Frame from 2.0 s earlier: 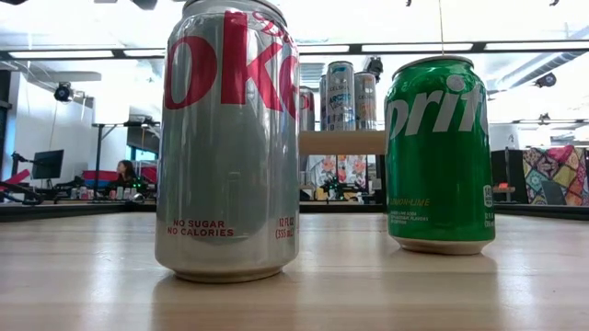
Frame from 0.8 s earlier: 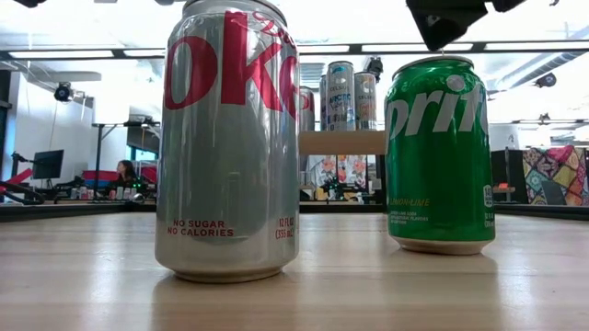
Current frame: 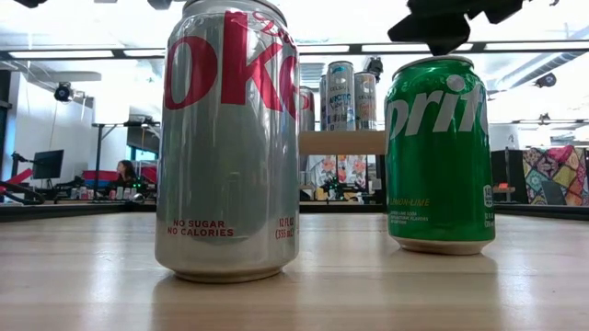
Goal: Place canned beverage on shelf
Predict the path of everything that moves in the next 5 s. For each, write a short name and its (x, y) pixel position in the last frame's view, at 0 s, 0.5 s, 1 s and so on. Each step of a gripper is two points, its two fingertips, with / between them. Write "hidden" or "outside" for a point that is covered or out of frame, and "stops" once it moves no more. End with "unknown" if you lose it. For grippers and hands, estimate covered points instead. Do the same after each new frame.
green Sprite can: (439, 154) (439, 154) (439, 154) (465, 153) (465, 153) (453, 154) (439, 141) (418, 106) (345, 52) (294, 48) (291, 63)
robot's right gripper: (406, 8)/(390, 31) (445, 20)/(403, 66) (447, 50)/(402, 81) (465, 47)/(413, 86) (497, 17)/(439, 76) (475, 66)/(428, 111) (440, 92)/(407, 120) (412, 51)/(387, 81) (341, 7)/(332, 34) (293, 9)/(286, 29) (288, 42)/(287, 54)

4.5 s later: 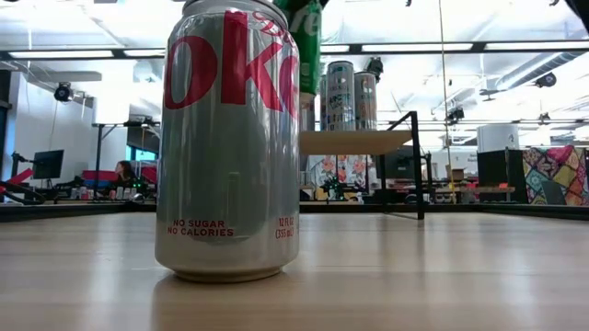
green Sprite can: (294, 48) (291, 63) (287, 79) (284, 92) (284, 94) (283, 95) stops
robot's right gripper: (293, 9)/(286, 29) (288, 42)/(287, 54) (286, 56)/(288, 68) (282, 71)/(285, 81) (283, 72)/(286, 83) (281, 72)/(284, 82) (278, 71)/(282, 82) (278, 71)/(283, 83) (278, 63)/(284, 74) (285, 17)/(287, 31) (309, 36)/(309, 38)

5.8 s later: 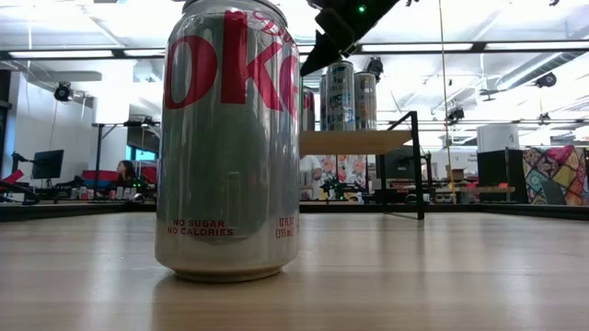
robot's left gripper: (274, 18)/(274, 18) (280, 32)/(280, 32) (286, 62)/(286, 62) (283, 65)/(283, 65) (307, 60)/(307, 60) (299, 68)/(299, 68) (293, 65)/(293, 65) (291, 69)/(291, 69) (280, 38)/(280, 38) (240, 10)/(240, 10) (219, 12)/(219, 12)
robot's right gripper: (301, 72)/(301, 72) (302, 73)/(302, 73) (314, 53)/(314, 53) (315, 55)/(315, 55) (320, 61)/(320, 61) (324, 59)/(324, 59) (325, 60)/(325, 60) (326, 61)/(326, 61) (319, 65)/(319, 65) (295, 79)/(295, 79) (296, 71)/(296, 71)

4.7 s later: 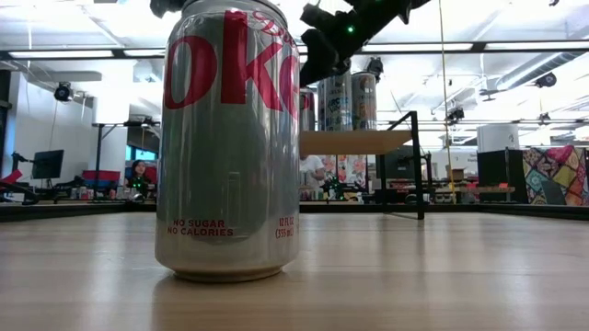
robot's left gripper: (228, 11)/(228, 11) (219, 11)/(219, 11) (210, 11)/(210, 11) stops
robot's right gripper: (295, 84)/(295, 84) (294, 41)/(294, 41) (309, 19)/(309, 19) (323, 63)/(323, 63) (321, 71)/(321, 71) (326, 78)/(326, 78) (325, 78)/(325, 78) (331, 76)/(332, 76) (335, 79)/(335, 79) (334, 78)/(334, 78) (327, 69)/(327, 69)

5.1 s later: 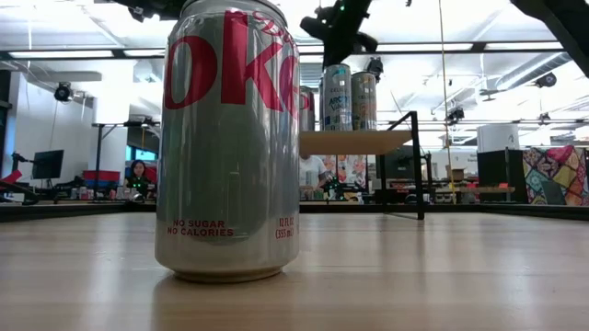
robot's right gripper: (325, 72)/(325, 72) (324, 79)/(324, 79) (325, 77)/(325, 77) (323, 74)/(323, 74) (312, 66)/(312, 66) (311, 77)/(311, 77) (315, 79)/(315, 79) (314, 65)/(314, 65) (309, 75)/(309, 75) (311, 77)/(311, 77) (316, 80)/(316, 80)

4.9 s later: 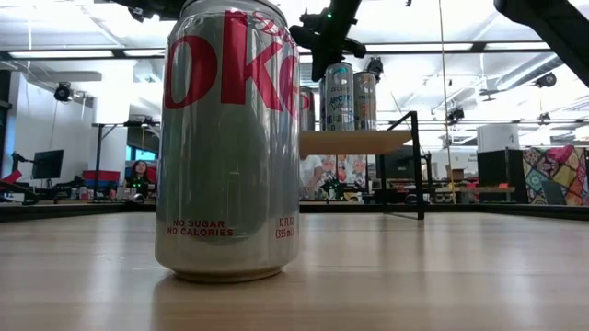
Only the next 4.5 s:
robot's left gripper: (207, 15)/(207, 15) (207, 15)/(207, 15) (207, 15)/(207, 15) (207, 15)/(207, 15) (203, 3)/(203, 3) outside stops
robot's right gripper: (316, 80)/(316, 80) (317, 80)/(317, 80) (310, 61)/(310, 61) (299, 43)/(299, 43) (286, 59)/(286, 59) (292, 77)/(292, 77) (297, 88)/(297, 88) (301, 94)/(301, 94) (295, 98)/(295, 98) (290, 94)/(290, 94)

